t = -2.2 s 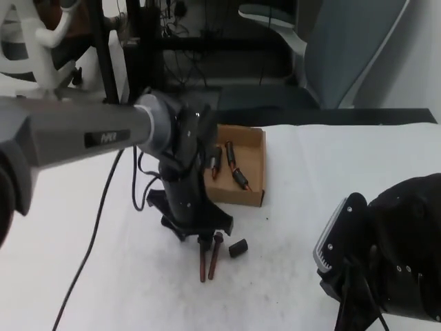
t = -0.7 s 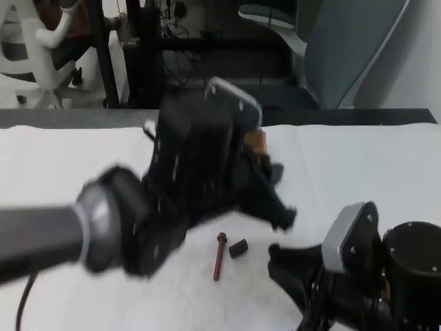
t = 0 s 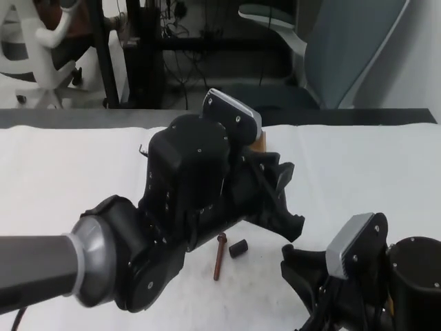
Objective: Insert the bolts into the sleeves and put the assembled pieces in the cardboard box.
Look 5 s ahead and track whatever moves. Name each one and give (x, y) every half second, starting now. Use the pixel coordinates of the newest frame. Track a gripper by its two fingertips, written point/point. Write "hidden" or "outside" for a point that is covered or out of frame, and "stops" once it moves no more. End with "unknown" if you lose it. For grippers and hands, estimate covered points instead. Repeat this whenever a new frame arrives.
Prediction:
rusty hex bolt: (283, 193) (282, 201) (287, 195) (286, 199) (287, 203) (289, 205) (296, 209) (304, 204) (291, 176) (261, 147) (243, 130)
black cylindrical sleeve: (289, 253) (288, 247) (289, 245) (291, 248) (294, 248) (294, 238) (299, 221) (303, 199) (290, 173) (261, 145) (243, 128)
black cylindrical sleeve: (238, 248) (238, 248) (238, 248) (238, 248) (238, 248) (238, 248) (238, 248) (238, 248) (238, 248) (238, 248) (227, 234)
left gripper: (291, 170)/(287, 164) (289, 177)/(285, 172) (295, 172)/(290, 166) (294, 176)/(289, 170) (296, 180)/(291, 174) (297, 179)/(287, 170) (292, 193)/(271, 170) (266, 225)/(237, 182) (238, 240)/(219, 196) (236, 255)/(227, 223) (227, 248)/(223, 226)
right gripper: (283, 265)/(294, 250) (283, 252)/(295, 239) (283, 256)/(296, 241) (284, 258)/(298, 243) (288, 257)/(301, 242) (288, 248)/(301, 233) (292, 229)/(305, 215) (296, 206)/(307, 192) (284, 179)/(294, 166) (258, 149)/(265, 138) (238, 137)/(244, 125)

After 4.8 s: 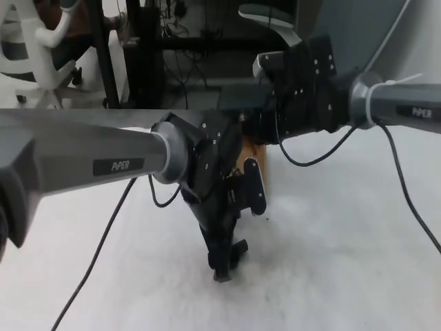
rusty hex bolt: (243, 130) hidden hidden hidden hidden hidden hidden hidden (253, 168) stops
black cylindrical sleeve: (243, 128) hidden hidden hidden hidden hidden hidden hidden (252, 164) stops
rusty hex bolt: hidden hidden hidden (214, 255) (192, 270) (170, 285) (166, 288) (166, 288) (166, 288) (171, 285) (198, 148)
black cylindrical sleeve: (238, 248) (212, 213) (185, 177) (159, 142) (146, 165) (133, 188) (129, 196) (90, 163) (54, 157) (48, 158) (89, 213)
left gripper: (236, 264)/(232, 240) (213, 225)/(208, 205) (190, 185)/(184, 170) (167, 146)/(161, 135) (155, 169)/(148, 158) (142, 193)/(135, 181) (139, 201)/(131, 189) (103, 169)/(86, 155) (69, 165)/(46, 148) (63, 167)/(39, 149) (103, 221)/(82, 206)
right gripper: (243, 131)/(247, 121) (231, 145)/(238, 132) (220, 159)/(229, 144) (209, 173)/(220, 156) (192, 205)/(204, 189) (174, 237)/(188, 223) (171, 268)/(180, 250) (159, 297)/(167, 274) (155, 305)/(164, 281) (157, 285)/(164, 274) (191, 143)/(200, 131)

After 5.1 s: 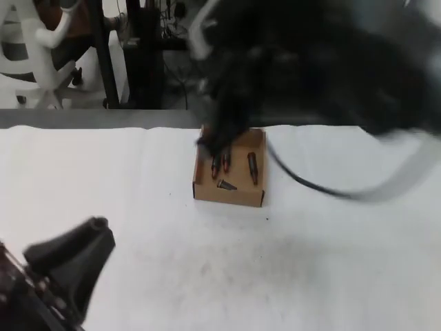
rusty hex bolt: (204, 114) (241, 170) (234, 173) (233, 181) (230, 178) (229, 178) (229, 180) (228, 193) (223, 219) (218, 182) (225, 104)
black cylindrical sleeve: (99, 227) (163, 261) (211, 251) (214, 230) (220, 233) (224, 233) (227, 231) (228, 230) (222, 219) (218, 174) (225, 101)
left gripper: (112, 234)/(92, 220) (172, 266)/(159, 253) (221, 256)/(206, 243) (224, 234)/(209, 222) (230, 237)/(215, 226) (234, 237)/(219, 226) (237, 235)/(222, 223) (238, 234)/(223, 223) (231, 222)/(215, 211) (226, 176)/(211, 167) (229, 101)/(220, 95)
right gripper: (200, 109)/(209, 95) (232, 148)/(246, 129) (224, 147)/(240, 131) (222, 156)/(237, 140) (218, 156)/(234, 139) (217, 156)/(233, 139) (217, 156)/(234, 140) (216, 169)/(233, 153) (205, 191)/(232, 159) (241, 138)/(277, 100) (275, 214)/(313, 190)

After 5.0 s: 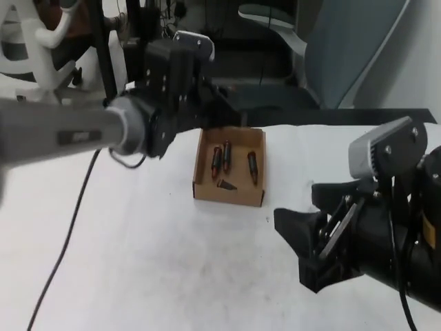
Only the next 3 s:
rusty hex bolt: (225, 104) (239, 163) stops
black cylindrical sleeve: (225, 101) (237, 165) stops
left gripper: (229, 101)/(220, 95) (240, 131)/(223, 121) (185, 63)/(162, 40) (46, 93)/(33, 76) (27, 162)/(17, 150) (37, 234)/(30, 225) (50, 264)/(43, 256)
right gripper: (275, 214)/(313, 190) (276, 221)/(314, 197) (330, 198)/(336, 189) (420, 262)/(423, 252) (427, 269)/(432, 259) (414, 274)/(422, 263) (405, 314)/(412, 304)

